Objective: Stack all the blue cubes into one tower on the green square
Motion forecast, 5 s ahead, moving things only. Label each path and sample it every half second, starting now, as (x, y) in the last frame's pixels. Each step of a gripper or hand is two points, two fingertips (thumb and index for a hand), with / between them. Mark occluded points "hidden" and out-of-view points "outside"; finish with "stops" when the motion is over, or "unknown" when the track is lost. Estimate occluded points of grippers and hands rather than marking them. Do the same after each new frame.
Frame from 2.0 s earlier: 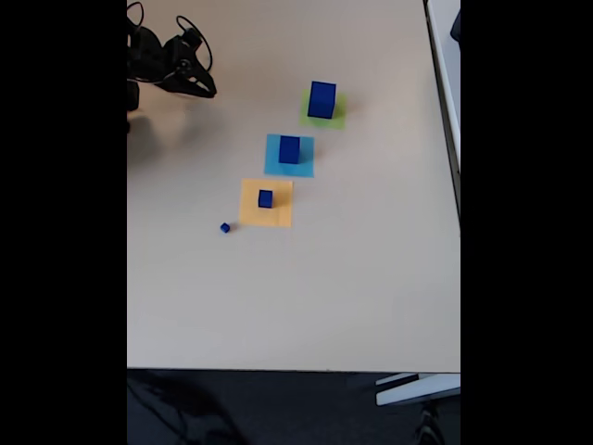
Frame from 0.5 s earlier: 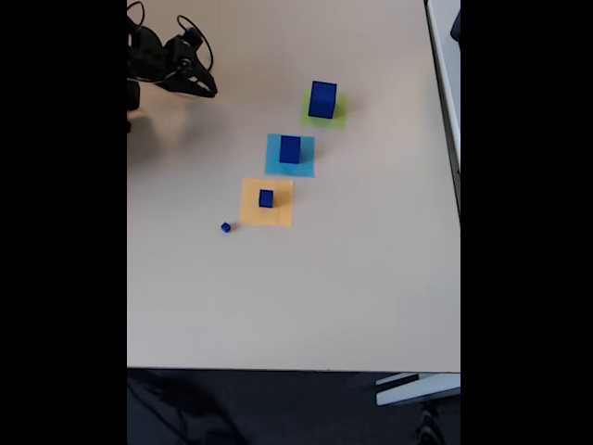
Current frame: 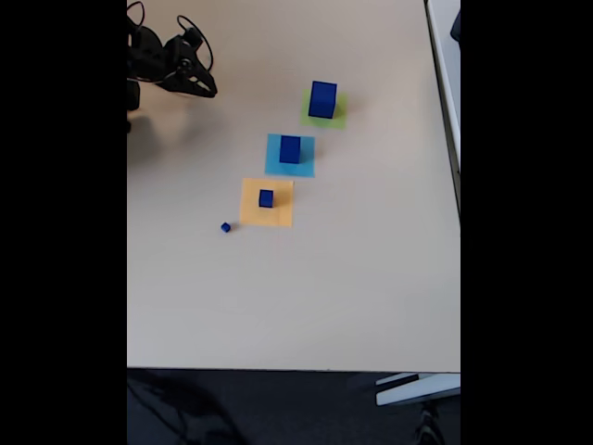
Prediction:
tiny blue cube: (225, 227) (225, 227) (225, 227) (225, 227) (225, 227) (225, 227) (225, 227) (240, 212) (264, 193) stops
human hand: outside outside outside (296, 31)/(287, 44) (261, 105)/(251, 121) (228, 191)/(211, 208) (226, 219)/(209, 234) (241, 207)/(237, 220) (262, 187)/(263, 202) (263, 189)/(264, 204) (258, 181)/(251, 206)

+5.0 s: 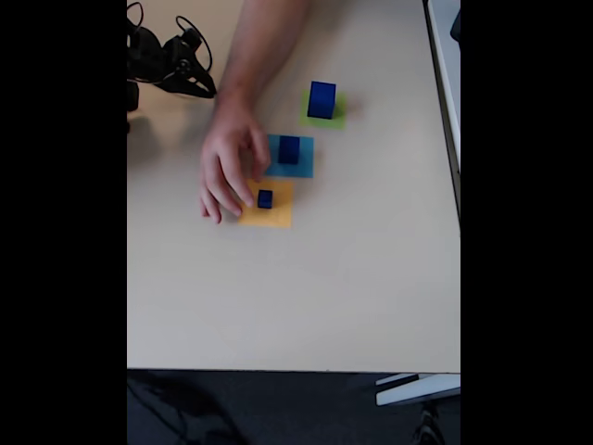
human hand: (258, 181)/(251, 206) (238, 156)/(228, 186) outside outside outside outside outside outside outside outside outside
gripper: (213, 100)/(213, 100) (213, 100)/(213, 100) (213, 100)/(213, 100) (213, 100)/(213, 100) (213, 100)/(213, 100) (213, 100)/(213, 100) (213, 100)/(213, 100) (213, 100)/(213, 100) (213, 100)/(213, 100) (213, 101)/(213, 101) (225, 97)/(225, 97)

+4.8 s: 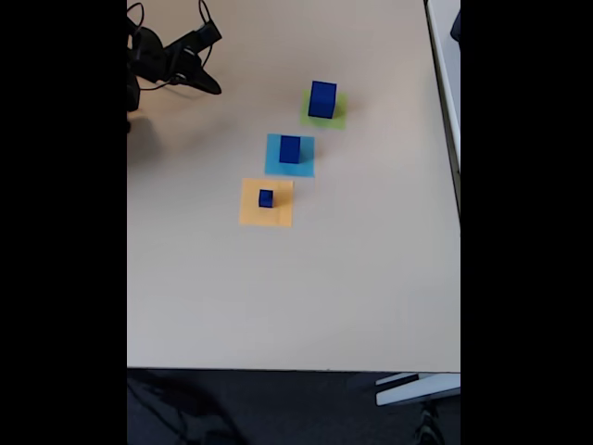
gripper: (219, 99)/(219, 99) (229, 99)/(229, 99) (233, 109)/(233, 110) (237, 116)/(237, 116) (243, 131)/(243, 131) (253, 157)/(253, 158) (256, 173)/(252, 181) (262, 180)/(257, 191) (268, 184)/(264, 195) (270, 185)/(266, 196) (275, 179)/(271, 191)

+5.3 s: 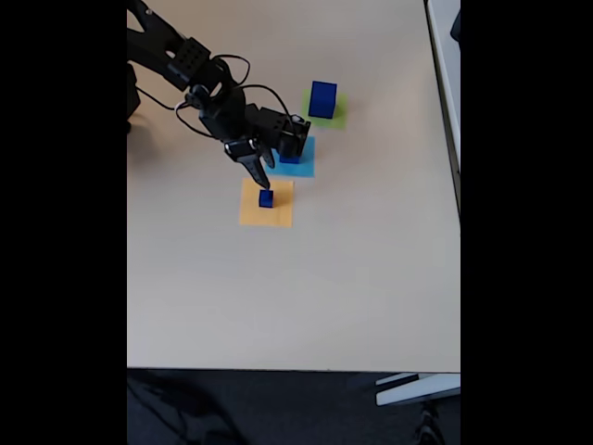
medium blue cube: (290, 149) (290, 149) (290, 149) (290, 149) (290, 150) (290, 151) (290, 149) (294, 140) (307, 112) (320, 78) (324, 77)
gripper: (275, 170)/(271, 186) (291, 143)/(288, 162) (295, 122)/(290, 143) (294, 138)/(289, 163) (296, 138)/(292, 163) (294, 142)/(290, 164) (294, 142)/(292, 155) (294, 132)/(293, 144) (319, 100)/(318, 113) (324, 72)/(323, 86) (329, 69)/(327, 82)

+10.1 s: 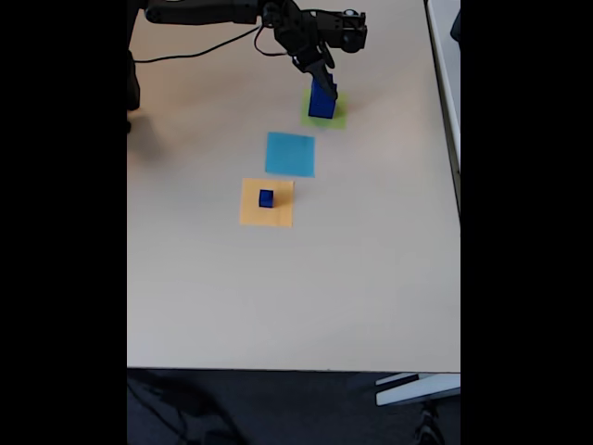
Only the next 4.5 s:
gripper: (337, 69)/(340, 97) (336, 67)/(336, 68) (332, 63)/(332, 63) (322, 64)/(322, 64) (314, 71)/(314, 71) (309, 78)/(309, 78) (310, 81)/(310, 81) (310, 85)/(310, 85) stops

